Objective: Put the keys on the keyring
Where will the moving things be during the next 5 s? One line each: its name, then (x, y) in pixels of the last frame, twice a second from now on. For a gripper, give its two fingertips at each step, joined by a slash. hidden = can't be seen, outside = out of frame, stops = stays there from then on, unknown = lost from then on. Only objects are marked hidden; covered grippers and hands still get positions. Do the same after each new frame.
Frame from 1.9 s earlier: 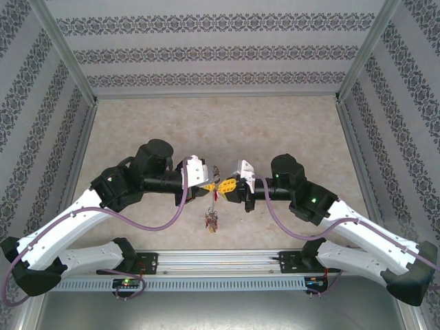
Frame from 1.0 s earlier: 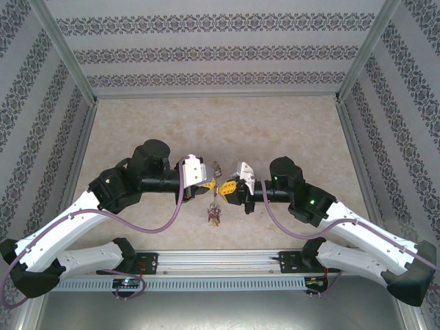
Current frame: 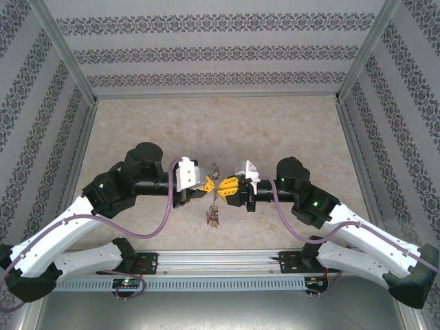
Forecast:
robot's left gripper: (214, 187)/(214, 187) (213, 188)/(213, 188) (212, 186)/(212, 186) (212, 184)/(212, 184) (213, 183)/(213, 183) (213, 183)/(213, 183) (212, 183)/(212, 183) (204, 177)/(206, 188) stops
robot's right gripper: (217, 194)/(218, 189) (216, 192)/(216, 191) (210, 191)/(210, 190) (210, 190)/(211, 183) (217, 192)/(218, 183) (212, 189)/(213, 183) (212, 186)/(212, 186) (216, 180)/(217, 180) (218, 178)/(218, 177) (213, 177)/(213, 176) (212, 181)/(212, 180)

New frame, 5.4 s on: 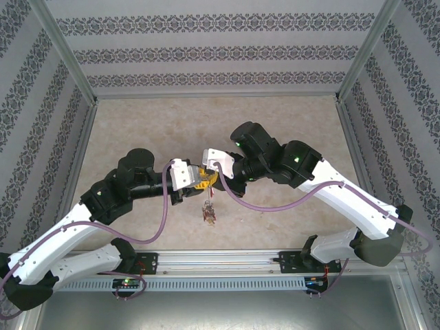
large metal keyring plate: (209, 188) (209, 186) (212, 192) (210, 190) (207, 188) (205, 185) (206, 179) (205, 181) (206, 180) (208, 180) (209, 180)
key with red tag: (211, 191) (213, 190) (213, 192) (211, 190) (208, 188) (206, 185) (206, 179) (208, 183) (208, 182) (209, 181) (210, 180)
robot's left gripper: (208, 175)/(209, 182) (211, 180)/(211, 180) (211, 182)/(211, 182) (210, 180)/(210, 180) (209, 178)/(209, 178) (208, 174)/(208, 174) (205, 171)/(205, 171) (204, 170)/(204, 170) (204, 170)/(204, 170) (204, 169)/(204, 169) (195, 166)/(197, 176)
robot's right gripper: (211, 183)/(211, 182) (213, 183)/(213, 182) (214, 190)/(214, 184) (212, 186)/(213, 184) (210, 187)/(210, 183) (209, 188)/(209, 181) (207, 183)/(208, 174) (208, 180)/(208, 173) (206, 178)/(206, 173) (205, 175)/(205, 174) (209, 172)/(209, 171)

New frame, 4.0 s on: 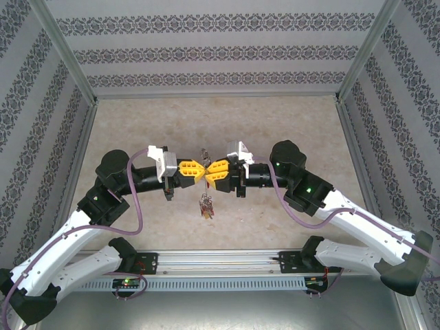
robot's left gripper: (204, 170)/(204, 170) (204, 169)/(204, 169) (195, 166)/(197, 176) (201, 168)/(202, 177) (203, 169)/(205, 177) (207, 174)/(207, 178) stops
robot's right gripper: (206, 178)/(206, 173) (205, 175)/(205, 174) (209, 172)/(209, 171) (210, 175)/(210, 175) (207, 178)/(207, 177) (208, 179)/(209, 178) (209, 180)/(209, 179) (211, 184)/(212, 177) (213, 182)/(213, 180) (215, 181)/(216, 176) (213, 180)/(213, 178)

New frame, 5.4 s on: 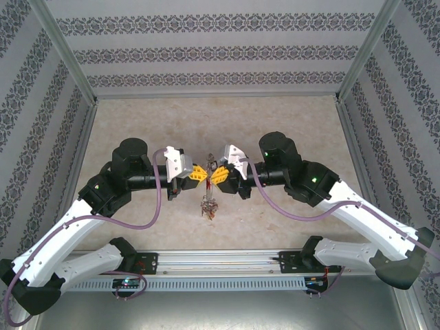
large metal keyring plate: (210, 184) (207, 184) (206, 184) (206, 184) (206, 184) (202, 183) (200, 184) (203, 184) (203, 182) stops
robot's right gripper: (212, 183)/(212, 179) (212, 180)/(212, 179) (213, 186)/(214, 177) (210, 181)/(211, 177) (209, 179)/(209, 179) (203, 179)/(203, 179) (203, 180)/(203, 179) (208, 182)/(209, 174) (205, 188)/(207, 175) (203, 192)/(205, 178) (201, 184)/(202, 179)

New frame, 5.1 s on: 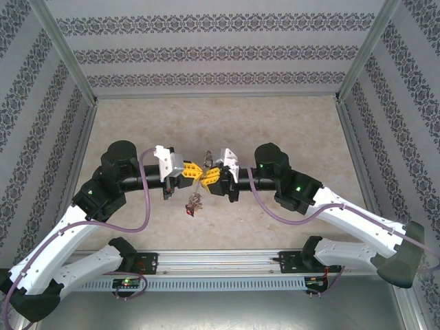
large metal keyring plate: (201, 179) (199, 181) (204, 184) (208, 183) (216, 177) (225, 168) (241, 175) (248, 174) (246, 175) stops
key with red tag: (203, 180) (203, 180) (208, 180) (213, 176) (219, 171) hidden hidden hidden hidden hidden hidden
robot's left gripper: (202, 172)/(202, 172) (202, 173)/(202, 173) (202, 174)/(202, 174) (202, 173)/(202, 173) (194, 162)/(199, 176) (176, 153)/(186, 165) stops
robot's right gripper: (201, 183)/(201, 180) (200, 183)/(201, 182) (206, 182)/(206, 181) (212, 179)/(212, 178) (217, 167)/(218, 166) (232, 161)/(232, 160) (252, 161)/(252, 160) (253, 164)/(254, 163) (249, 170)/(250, 169) (258, 170)/(259, 170) (263, 169)/(267, 168)

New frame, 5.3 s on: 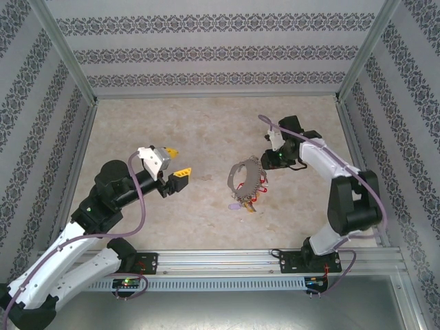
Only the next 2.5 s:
robot's left gripper: (179, 154)/(191, 169) (163, 152)/(188, 163) (132, 156)/(159, 157) (127, 159)/(152, 159) (126, 156)/(150, 155) (127, 155)/(151, 154)
robot's right gripper: (264, 165)/(270, 164) (265, 162)/(290, 155) (283, 160)/(308, 160) (284, 154)/(307, 154) (287, 149)/(311, 151) (287, 149)/(311, 151)

